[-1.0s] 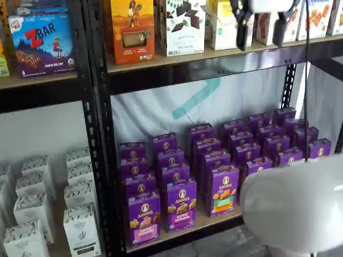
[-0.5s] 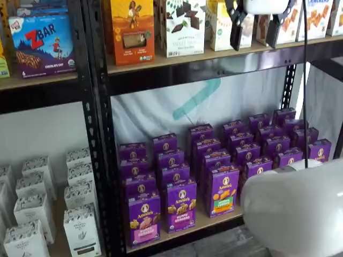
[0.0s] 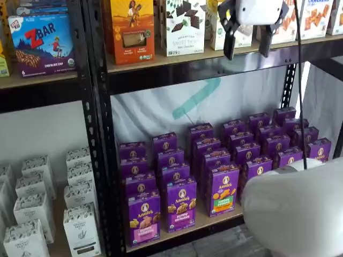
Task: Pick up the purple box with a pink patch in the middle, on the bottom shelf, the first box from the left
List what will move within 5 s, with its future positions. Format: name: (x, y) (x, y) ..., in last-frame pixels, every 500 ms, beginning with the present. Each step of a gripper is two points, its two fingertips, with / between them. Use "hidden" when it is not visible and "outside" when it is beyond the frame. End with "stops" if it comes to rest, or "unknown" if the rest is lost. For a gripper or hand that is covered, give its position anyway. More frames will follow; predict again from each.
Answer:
black two-finger gripper: (229, 59)/(264, 56) (217, 88)/(250, 85) (205, 117)/(235, 114) (195, 137)/(224, 134) (187, 151)/(214, 149) (180, 164)/(206, 161) (175, 174)/(200, 171) (169, 181)/(193, 178) (164, 184)/(187, 181) (158, 186)/(181, 183) (152, 188)/(174, 185)

